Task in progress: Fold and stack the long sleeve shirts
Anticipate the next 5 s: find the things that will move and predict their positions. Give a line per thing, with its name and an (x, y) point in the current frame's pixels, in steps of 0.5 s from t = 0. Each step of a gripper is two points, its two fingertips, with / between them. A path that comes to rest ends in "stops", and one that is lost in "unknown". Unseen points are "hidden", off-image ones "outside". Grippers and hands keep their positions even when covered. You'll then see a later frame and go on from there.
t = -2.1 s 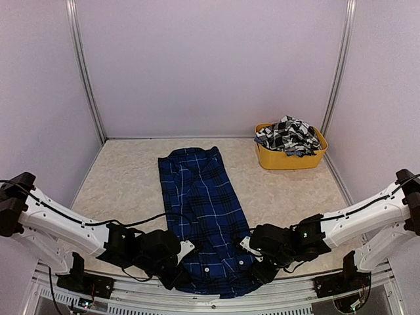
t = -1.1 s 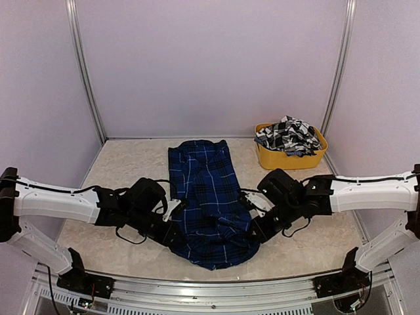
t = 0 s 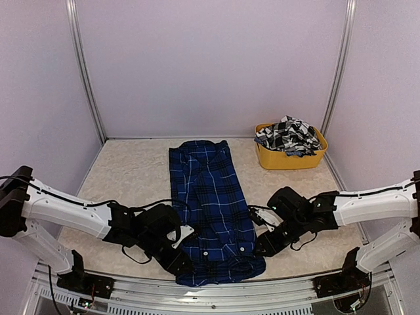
robot's left gripper: (185, 265)/(192, 271) (189, 261)/(203, 287) (186, 260)/(198, 286) (187, 259)/(197, 282) (195, 273)/(197, 279) (194, 268)/(194, 268) (193, 258)/(194, 258) (191, 258)/(191, 258) (190, 260)/(191, 260) stops
robot's right gripper: (253, 254)/(260, 250) (251, 254)/(261, 247) (252, 254)/(262, 247) (253, 255)/(262, 248) (253, 255)/(263, 249) (253, 255)/(263, 247) (247, 259)/(257, 247) (240, 270)/(250, 253) (237, 277)/(245, 261) (238, 276)/(244, 264) (237, 276)/(243, 266)

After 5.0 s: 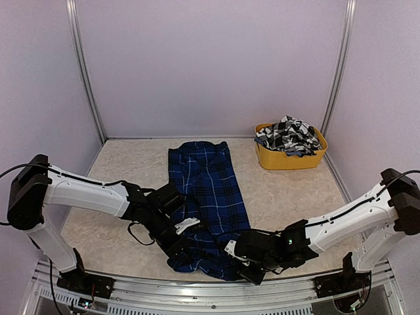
blue plaid shirt: (207, 213) (208, 215) (211, 216) (213, 217) (213, 204) (212, 200) stops
robot's left gripper: (190, 262)/(190, 262) (188, 265)/(189, 265) (190, 265)/(190, 265) (190, 264)/(190, 265) (193, 239)/(193, 239) (189, 222)/(189, 221) (191, 210)/(192, 209) (182, 205)/(186, 202) (170, 194)/(180, 187) (172, 204)/(182, 199) (177, 211)/(185, 208)
robot's right gripper: (238, 275)/(243, 266) (241, 274)/(241, 274) (243, 276)/(243, 276) (245, 270)/(245, 270) (241, 239)/(241, 239) (231, 214)/(233, 213) (233, 198)/(238, 196) (240, 199)/(249, 196) (248, 206)/(261, 203) (243, 210)/(253, 209) (240, 212)/(245, 211)

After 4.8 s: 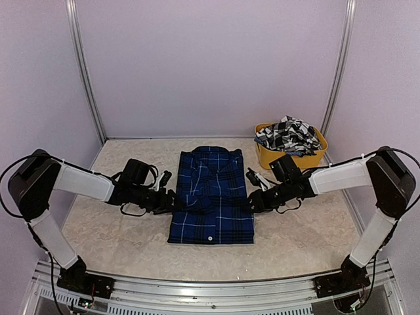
blue plaid shirt: (212, 198) (211, 197) (210, 193) (209, 192) (209, 192) (209, 192) (209, 193) (213, 201) (219, 213) (226, 221) (229, 222)
robot's left gripper: (175, 209)/(185, 206) (181, 208)/(182, 207) (178, 192)/(179, 192) (172, 205)/(177, 204) (159, 200)/(175, 198) (151, 190)/(170, 185) (142, 190)/(158, 182) (148, 187)/(162, 182) (169, 211)/(184, 225) (183, 243)/(198, 271) (187, 251)/(199, 282)
robot's right gripper: (241, 210)/(247, 210) (239, 205)/(239, 205) (235, 193)/(235, 193) (237, 205)/(243, 204) (245, 200)/(257, 195) (226, 230)/(237, 214) (227, 241)/(234, 227) (231, 240)/(232, 239) (247, 264)/(247, 264) (252, 271)/(253, 271) (254, 267)/(254, 267)

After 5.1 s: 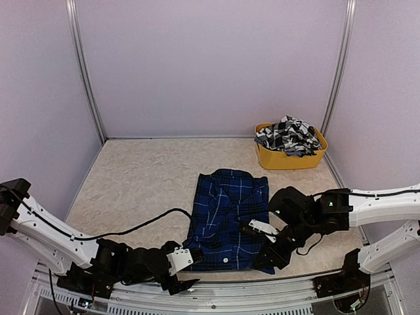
blue plaid shirt: (230, 222) (230, 221) (231, 220) (232, 219) (232, 219) (230, 221) (230, 224) (223, 244) (224, 232) (223, 229) (223, 225)
robot's left gripper: (188, 252)/(199, 280) (197, 258)/(199, 265) (206, 254)/(207, 255) (206, 254)/(207, 255) (206, 254)/(206, 254) (203, 254)/(204, 254) (202, 259)/(202, 260) (194, 276)/(194, 277) (195, 232)/(195, 232) (199, 221)/(199, 221) (200, 215)/(201, 214)
robot's right gripper: (255, 266)/(255, 266) (256, 264)/(256, 264) (257, 261)/(265, 249) (252, 266)/(264, 248) (249, 274)/(263, 254) (250, 273)/(262, 255) (253, 269)/(254, 269) (251, 287)/(252, 287) (249, 231)/(254, 227) (247, 221)/(257, 217) (246, 221)/(253, 219)

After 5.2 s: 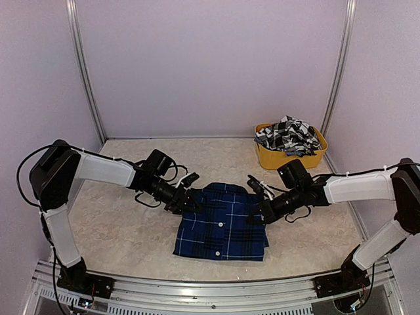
blue plaid shirt: (223, 223) (223, 220) (225, 219) (226, 218) (229, 223) (233, 229) (228, 233) (227, 228) (227, 224) (232, 222) (239, 220)
robot's left gripper: (197, 214)/(202, 211) (191, 212)/(197, 207) (196, 208)/(201, 207) (205, 215)/(206, 215) (204, 220)/(204, 220) (207, 239)/(208, 239) (200, 222)/(200, 222) (199, 213)/(201, 212) (204, 208)/(208, 205) (202, 202)/(207, 200) (194, 200)/(205, 198)
robot's right gripper: (247, 221)/(248, 221) (247, 214)/(247, 214) (247, 211)/(247, 211) (251, 213)/(251, 213) (255, 216)/(255, 216) (264, 230)/(264, 230) (258, 221)/(258, 221) (253, 208)/(255, 210) (253, 209)/(256, 210) (263, 206)/(263, 206) (273, 217)/(274, 218)

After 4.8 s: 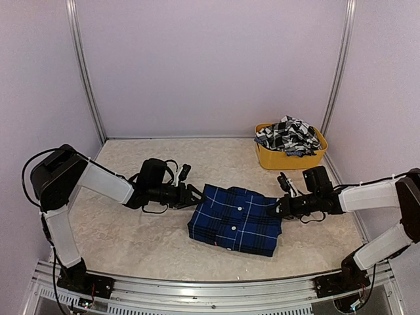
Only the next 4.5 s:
blue plaid shirt: (237, 220) (240, 220) (243, 219) (243, 220) (244, 220) (245, 220) stops
robot's left gripper: (199, 201)/(206, 198) (191, 199)/(208, 197) (201, 195)/(221, 197) (209, 211)/(229, 215) (201, 206)/(224, 212) (217, 207)/(241, 217) (221, 221)/(244, 234) stops
robot's right gripper: (268, 212)/(268, 212) (275, 218)/(281, 219) (279, 200)/(289, 202) (273, 216)/(282, 217) (276, 205)/(288, 205) (261, 196)/(277, 194) (256, 197)/(270, 194) (254, 195)/(268, 192) (254, 197)/(263, 195) (255, 201)/(261, 201)

